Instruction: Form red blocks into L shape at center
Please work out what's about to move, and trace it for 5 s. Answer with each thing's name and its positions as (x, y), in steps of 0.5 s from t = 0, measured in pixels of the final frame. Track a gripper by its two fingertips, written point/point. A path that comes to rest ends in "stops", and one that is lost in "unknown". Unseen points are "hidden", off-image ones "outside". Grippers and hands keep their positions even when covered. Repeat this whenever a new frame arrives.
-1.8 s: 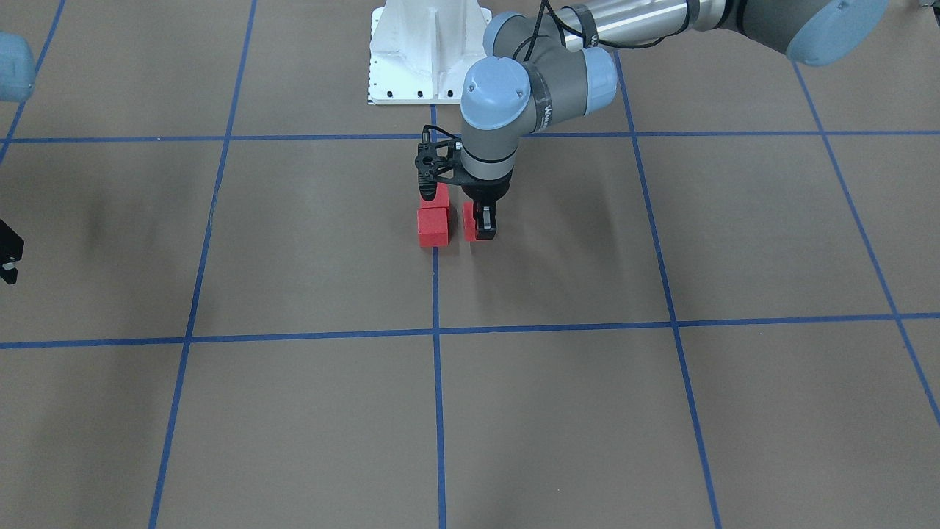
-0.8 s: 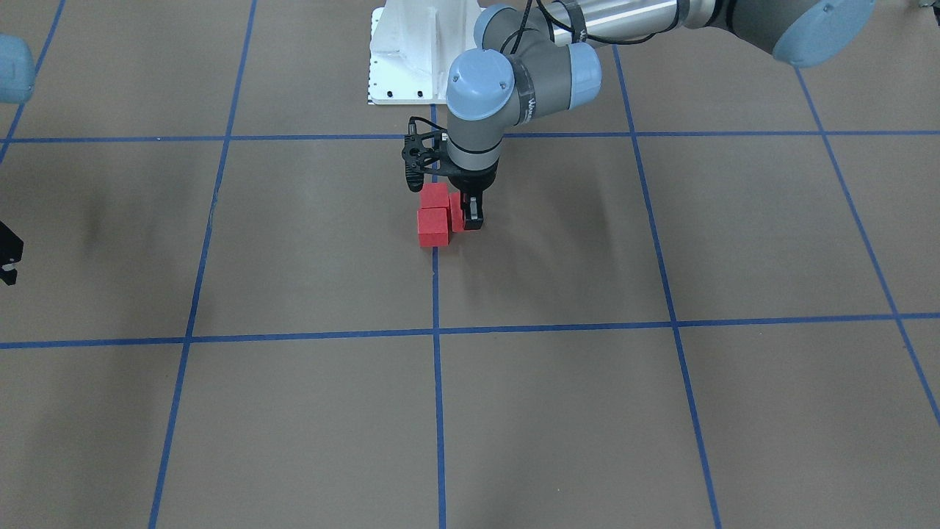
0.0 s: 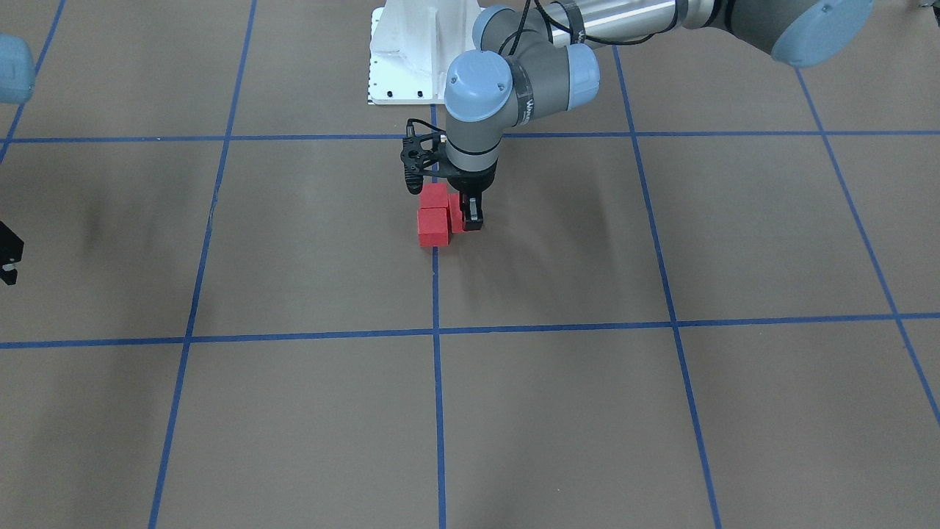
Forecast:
robot's left gripper: (468, 229)/(465, 204) (467, 231)/(465, 206) (465, 232)/(462, 207) (464, 233)/(462, 208) (463, 235)/(460, 210) (462, 236)/(460, 211) (464, 239)/(461, 210) (465, 243)/(460, 201) (462, 240)/(458, 197) (486, 248)/(477, 204) (624, 304)/(589, 261)

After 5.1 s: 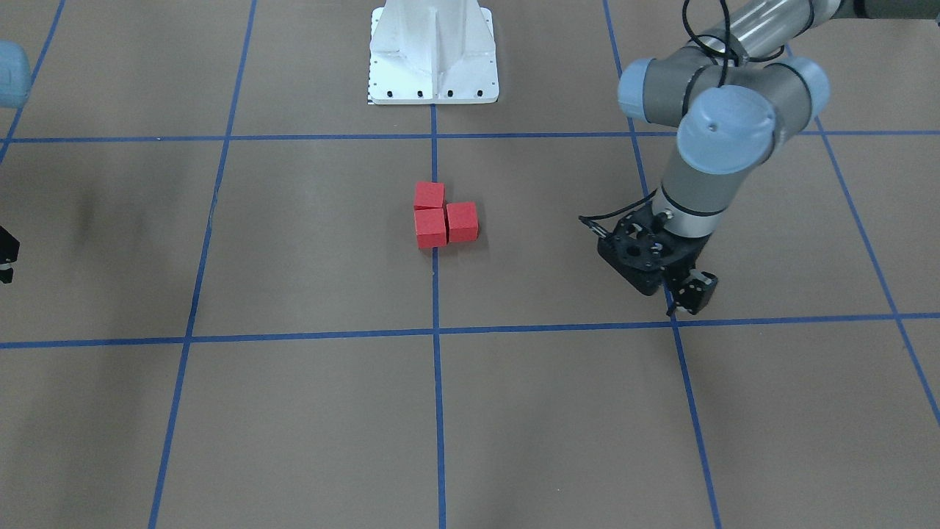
robot's left gripper: (666, 311)/(623, 270) (808, 296)/(749, 269) (918, 253)/(859, 239) outside outside outside outside outside outside stops

